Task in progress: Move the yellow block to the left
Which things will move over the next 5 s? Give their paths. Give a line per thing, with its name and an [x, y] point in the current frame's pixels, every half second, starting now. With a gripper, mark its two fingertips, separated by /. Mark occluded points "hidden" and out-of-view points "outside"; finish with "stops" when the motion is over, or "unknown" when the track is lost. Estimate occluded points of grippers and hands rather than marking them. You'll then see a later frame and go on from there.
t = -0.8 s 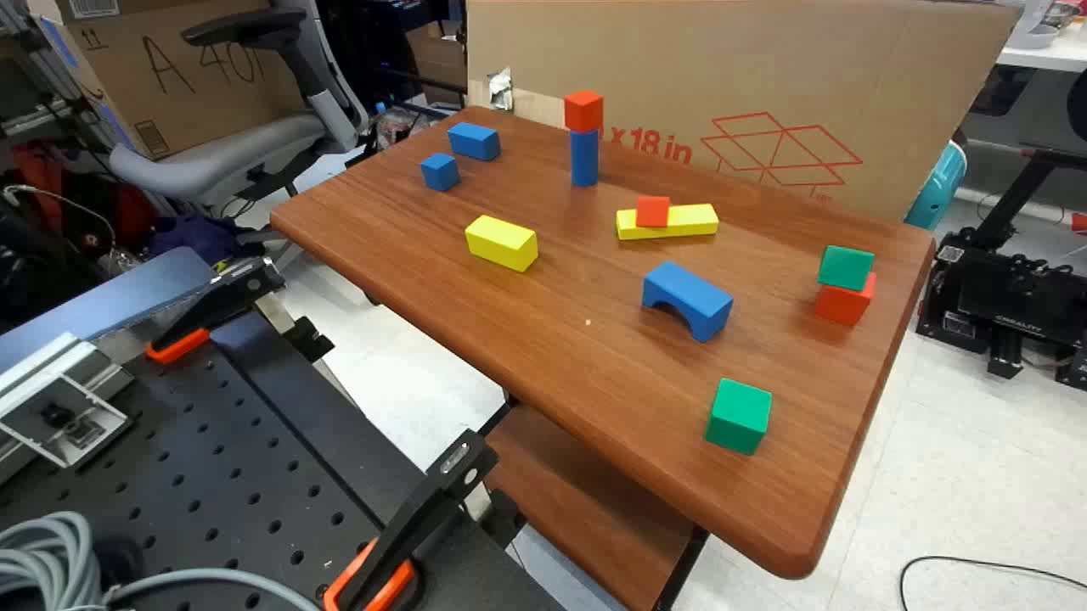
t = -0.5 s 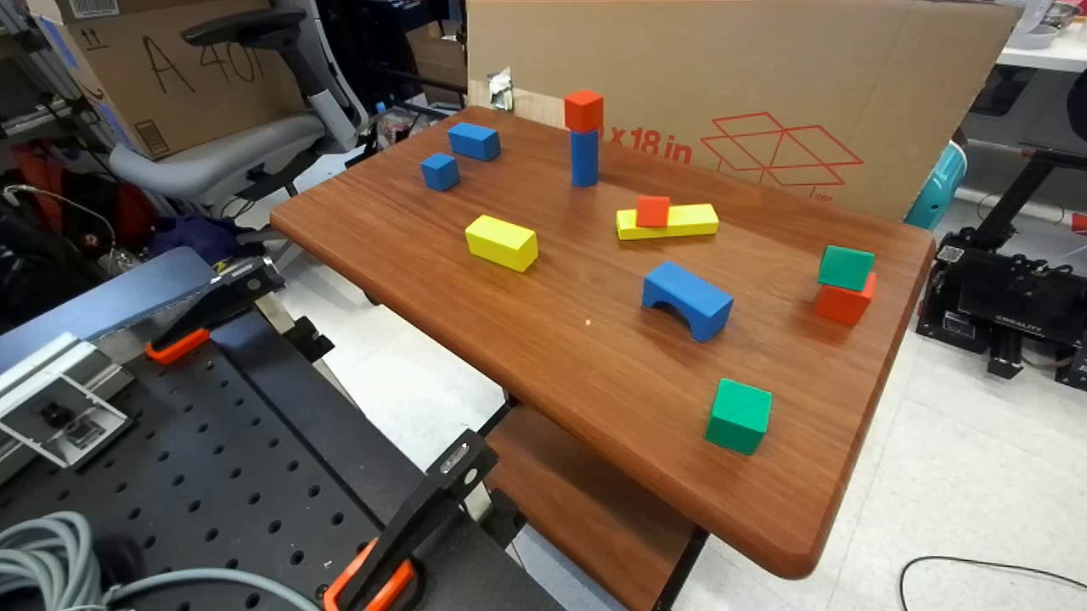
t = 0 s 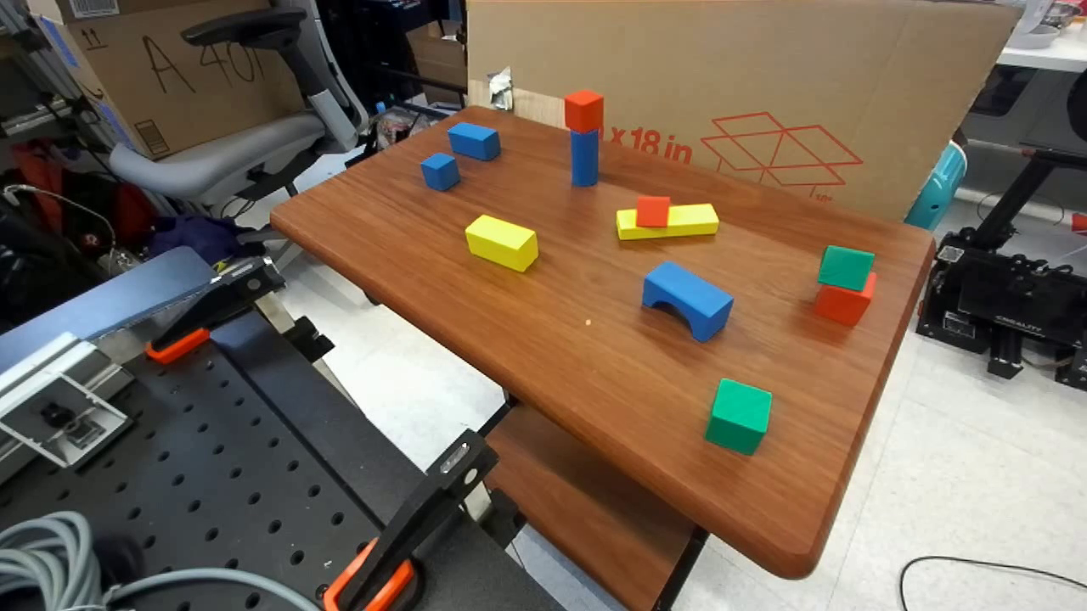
yellow rectangular block: [501, 243] [501, 243] [501, 243] [501, 243] [501, 243] [501, 243] [501, 243] [501, 243] [496, 241] [479, 237] [425, 223]
gripper: outside outside [481, 123]/[390, 97] [524, 197]/[437, 177] [530, 233]/[446, 214] [539, 278]/[454, 258] [530, 290]/[446, 274] [529, 266]/[448, 255] [518, 271]/[460, 264] [511, 267]/[455, 260] [443, 254]/[390, 246]

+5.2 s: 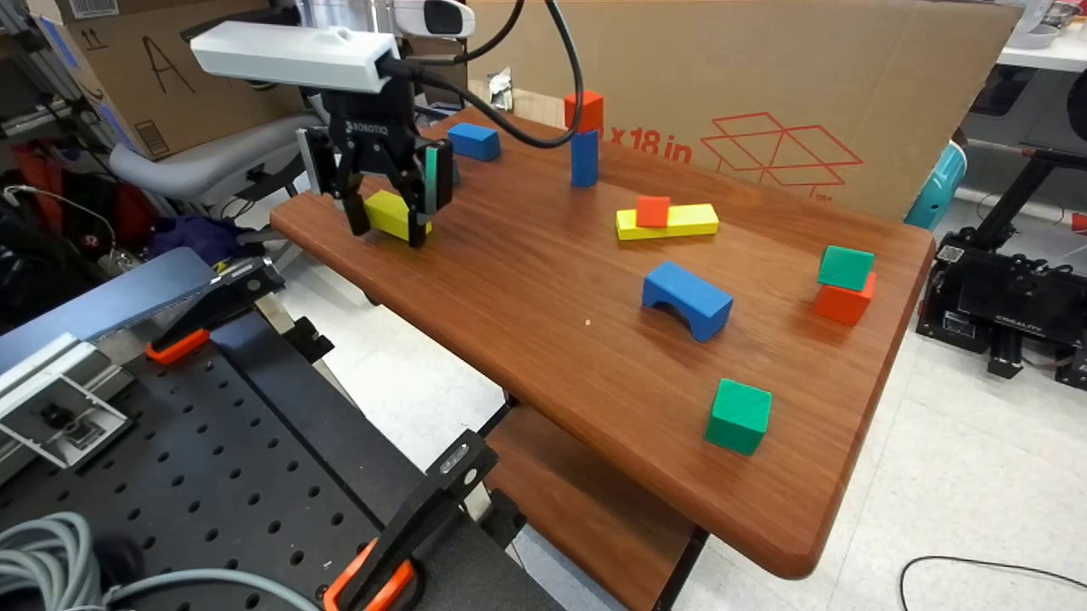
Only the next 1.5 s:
gripper: [417, 246]/[365, 237] [403, 241]/[353, 231] [410, 238]/[349, 230] [416, 213]/[347, 196]

